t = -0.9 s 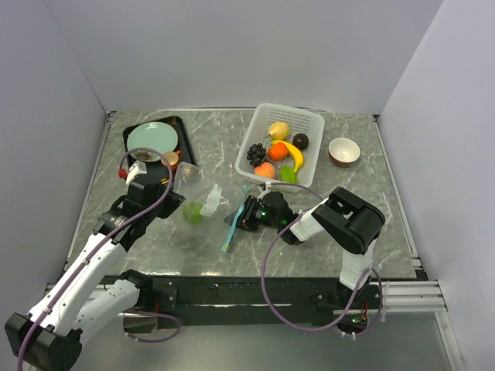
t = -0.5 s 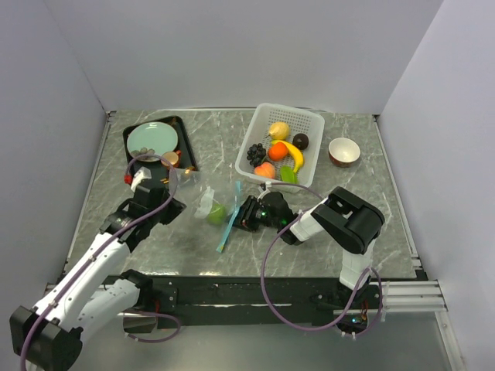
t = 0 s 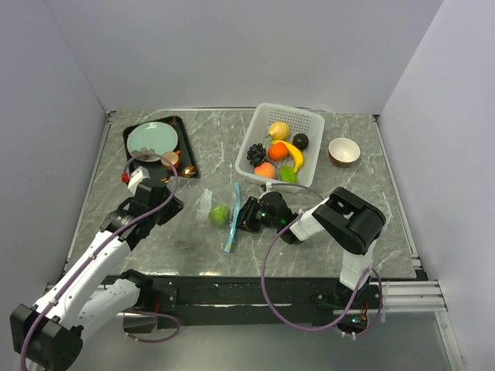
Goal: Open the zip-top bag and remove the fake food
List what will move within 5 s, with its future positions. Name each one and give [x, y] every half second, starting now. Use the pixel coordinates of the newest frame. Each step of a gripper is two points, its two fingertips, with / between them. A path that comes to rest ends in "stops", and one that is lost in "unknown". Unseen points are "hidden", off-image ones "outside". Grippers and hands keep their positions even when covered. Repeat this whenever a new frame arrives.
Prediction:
clear zip-top bag with blue seal: [205, 213] [206, 212] [207, 214] [214, 214] [215, 214] [217, 213] [217, 215] [216, 216] [215, 218] [213, 220] [210, 223]
round green fake fruit: [220, 215] [218, 215] [218, 214] [220, 217] [222, 219] [225, 224] [226, 225] [233, 220] [263, 195] [290, 159] [283, 170]
robot's left gripper: [171, 210]/[181, 202] [184, 199]/[191, 194] [198, 202]/[202, 200] [204, 210]/[205, 209] [207, 215]/[208, 214] [211, 216]/[212, 216] [211, 218]/[212, 217] [210, 218]/[211, 217] [208, 214]/[210, 213] [209, 205]/[210, 204] [206, 198]/[214, 194]
robot's right gripper: [228, 220]/[231, 223] [229, 218]/[233, 220] [227, 214]/[236, 219] [223, 207]/[233, 213] [219, 211]/[233, 217] [215, 218]/[232, 221] [218, 219]/[232, 221] [227, 215]/[242, 217] [261, 188]/[274, 192] [287, 151]/[301, 158] [287, 150]/[308, 160]

